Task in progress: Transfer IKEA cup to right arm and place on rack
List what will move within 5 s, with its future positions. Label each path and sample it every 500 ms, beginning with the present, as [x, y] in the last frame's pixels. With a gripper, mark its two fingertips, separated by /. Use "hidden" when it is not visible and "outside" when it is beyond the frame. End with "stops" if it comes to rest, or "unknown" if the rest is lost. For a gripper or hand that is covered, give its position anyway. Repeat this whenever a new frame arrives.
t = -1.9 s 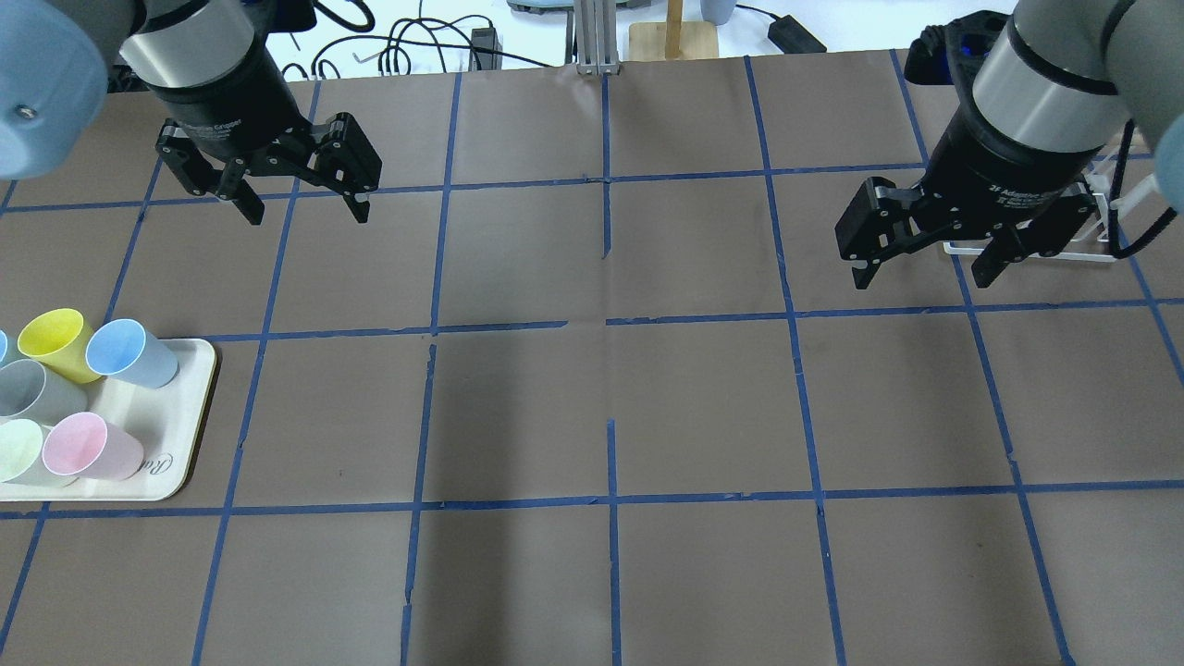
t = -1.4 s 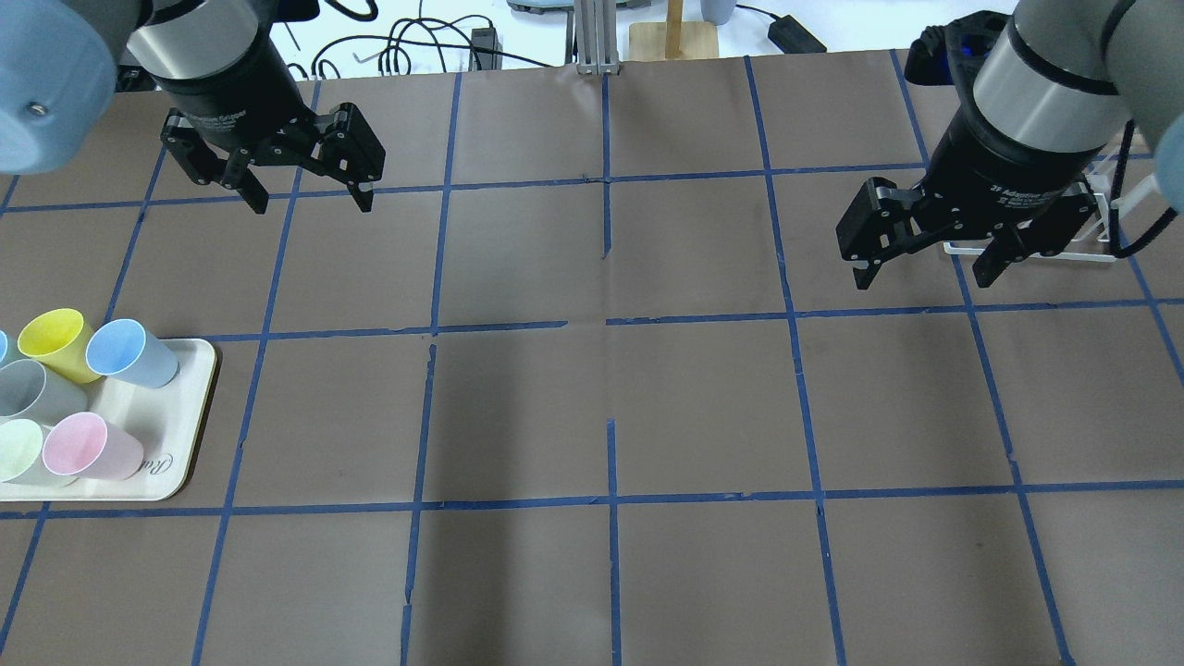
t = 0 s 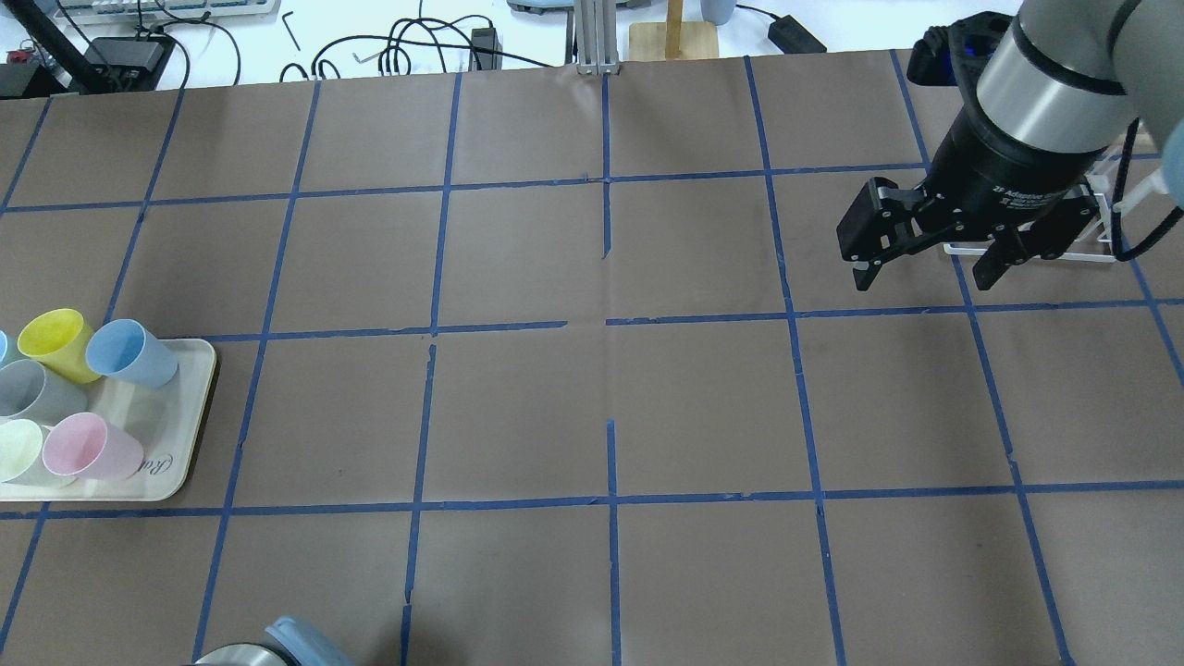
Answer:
robot's left gripper: outside outside outside outside/[2, 403] outside/[6, 392] outside/[2, 391] outside/[16, 393] outside/[28, 402] outside/[39, 404] outside/[36, 401] [7, 394]/[22, 396]
robot's right gripper: [868, 289]/[982, 291] [788, 236]/[883, 274] [690, 156]/[759, 230] [668, 151]/[730, 226] [634, 187]/[691, 258] [613, 197]/[650, 268] [608, 180]/[633, 255] stops

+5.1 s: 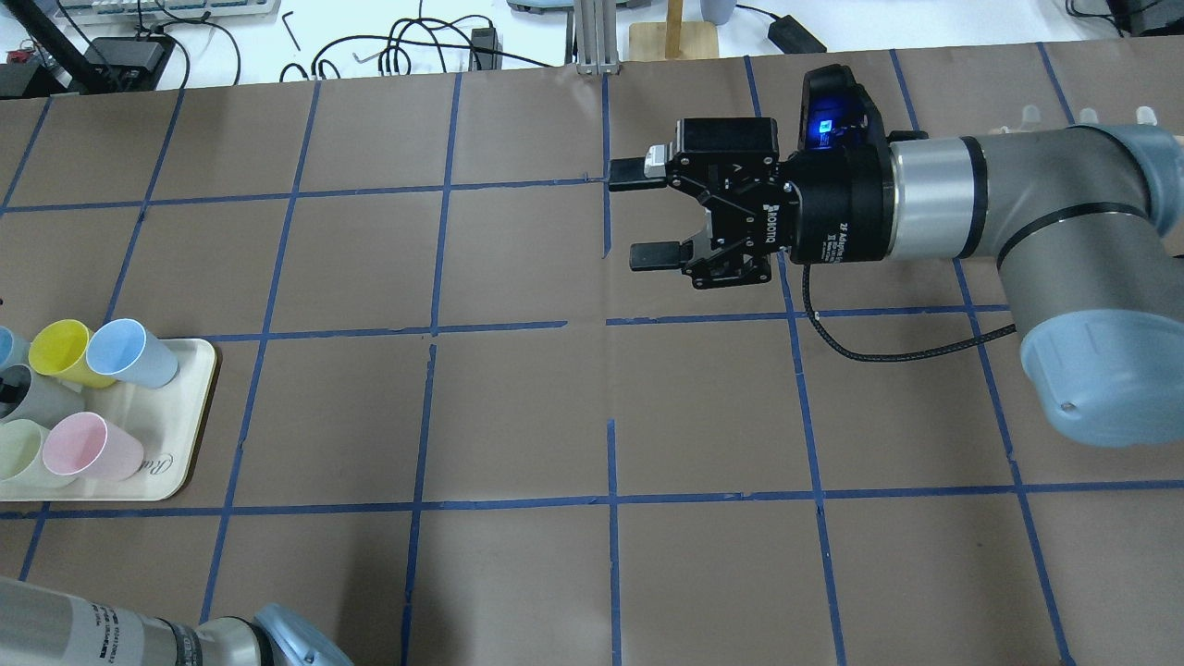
pale grey plastic cup: [35, 398] [34, 397] [30, 401] hidden hidden hidden hidden [327, 176] [424, 178] [488, 156] [513, 143]
robot's left gripper: [7, 394]/[21, 396] [2, 393]/[9, 394] outside/[1, 395] outside outside outside [162, 232]/[162, 231] [297, 205]/[296, 203] [403, 203]/[403, 201] [462, 187]/[462, 185] [486, 171]/[485, 169]
robot's right gripper: [606, 177]/[629, 257] [607, 175]/[629, 256] [607, 175]/[629, 255] [607, 173]/[629, 253] [608, 153]/[623, 239] [609, 138]/[622, 227] [613, 132]/[621, 221] [612, 132]/[619, 223] [611, 123]/[616, 217] [604, 132]/[610, 225] [593, 94]/[599, 199]

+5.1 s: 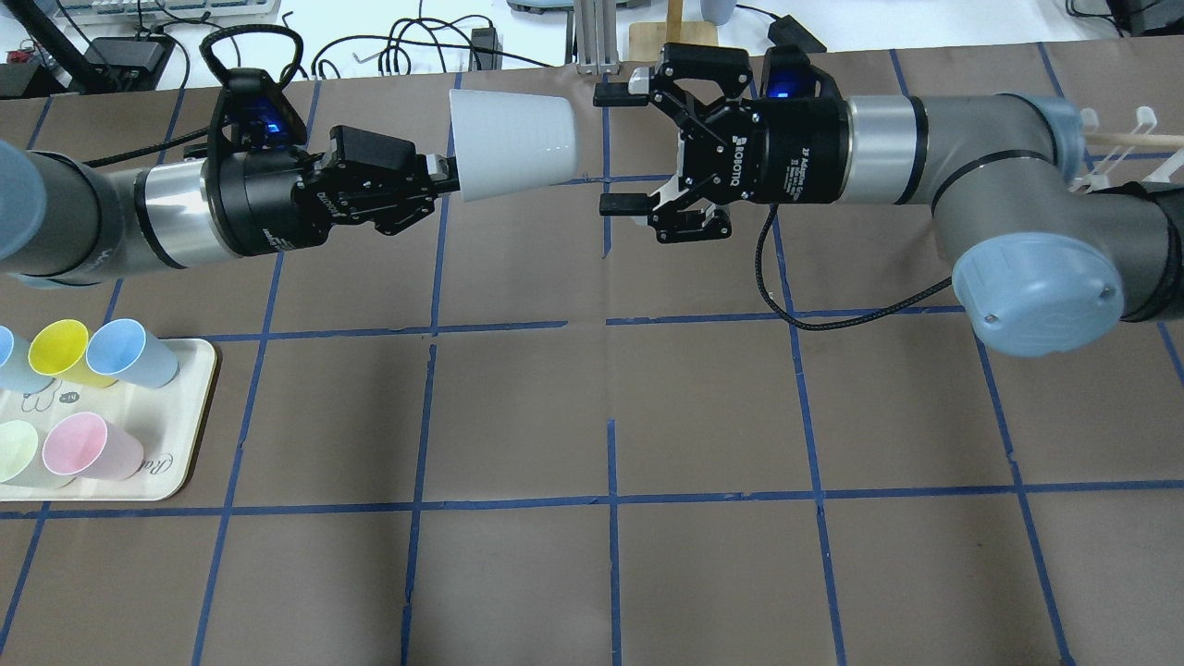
pale grey plastic cup: [514, 142] [532, 135] [540, 135] [540, 141] [540, 137] [549, 124] [584, 150] [670, 201] [795, 232] [922, 238] [1009, 216]
robot's left gripper: [487, 170]/[486, 168] [506, 165]/[505, 163] [508, 165]/[508, 163] [511, 172]/[506, 156] [494, 185]/[476, 130] [418, 180]/[388, 106] [318, 191]/[281, 109] [334, 238]/[337, 166] [351, 276]/[414, 249] [334, 247]/[419, 239] [295, 227]/[387, 220]
robot's right gripper: [592, 89]/[598, 195] [571, 83]/[581, 195] [565, 83]/[573, 187] [558, 92]/[566, 175] [559, 90]/[566, 173] [566, 74]/[572, 160] [597, 98]/[610, 176] [665, 170]/[699, 228] [773, 213]/[825, 249] [932, 230]/[998, 243] [1007, 199]/[1078, 201]

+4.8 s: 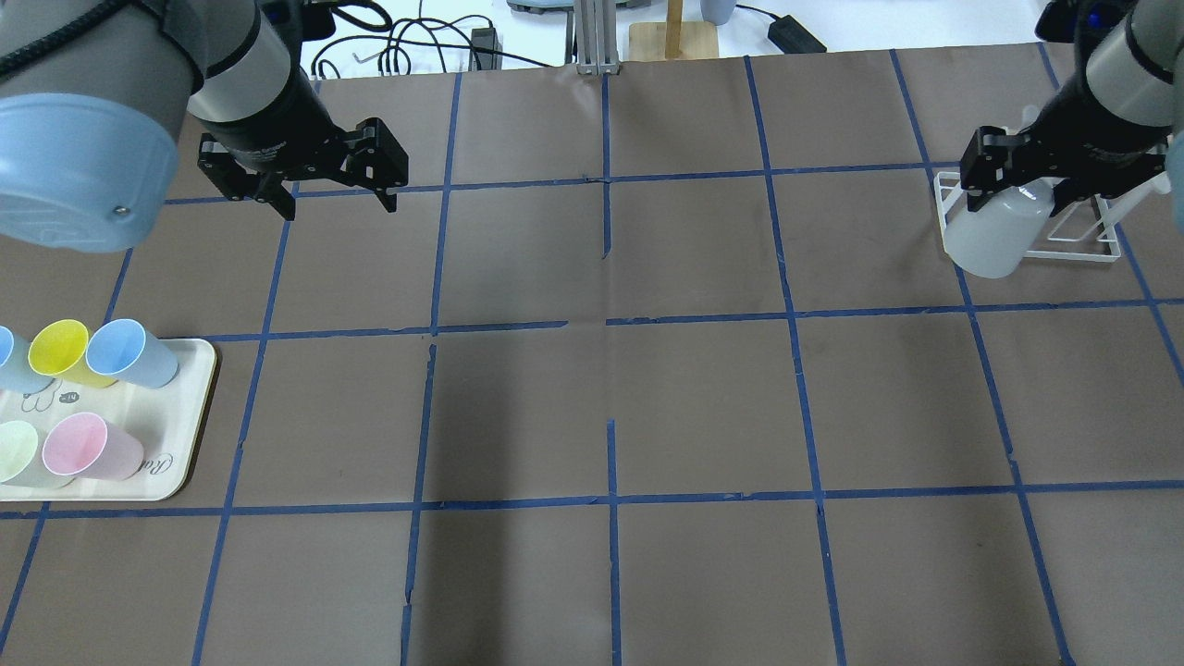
pale grey plastic cup: [997, 228] [1029, 203] [1069, 190] [1066, 187] [1070, 168] [1065, 169] [1052, 176] [1039, 184] [1032, 183] [1027, 187] [1024, 200]
robot's left gripper: [303, 216]/[393, 210] [292, 235]/[384, 226] [297, 232]/[389, 222] [310, 233]/[400, 226] [318, 231]/[406, 224] [322, 234]/[410, 225] [321, 233]/[410, 224] [321, 239]/[410, 231] [318, 234]/[408, 225] [290, 232]/[383, 224] [270, 220]/[365, 211]
robot's right gripper: [987, 214]/[1058, 220] [1031, 189]/[1100, 189] [1064, 185]/[1132, 182] [1062, 183]/[1128, 180] [1068, 160]/[1133, 158] [1057, 163]/[1120, 161] [1045, 171]/[1106, 170] [1035, 183]/[1093, 182] [1029, 183]/[1086, 182] [1026, 186]/[1087, 185] [1022, 181]/[1104, 179]

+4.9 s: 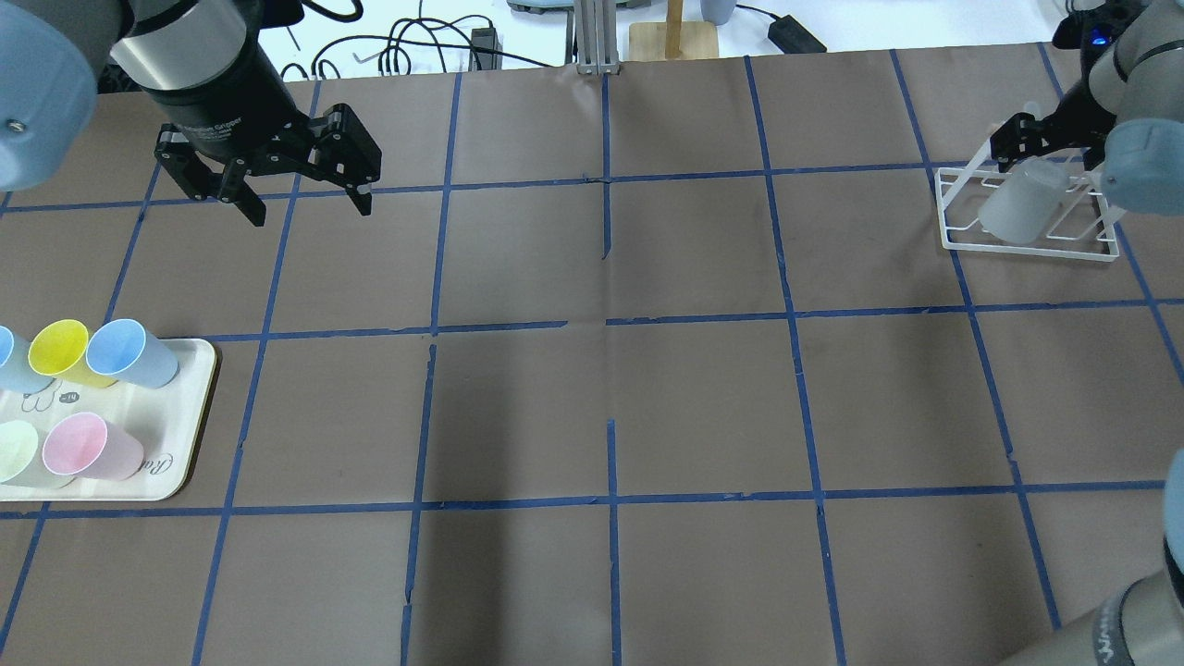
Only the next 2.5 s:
robot's right gripper: [1021, 181]/[1103, 180] [1035, 180]/[1125, 178] [1011, 207]/[1111, 209] [937, 259]/[1045, 262] [867, 303]/[977, 304] [859, 302]/[970, 303]

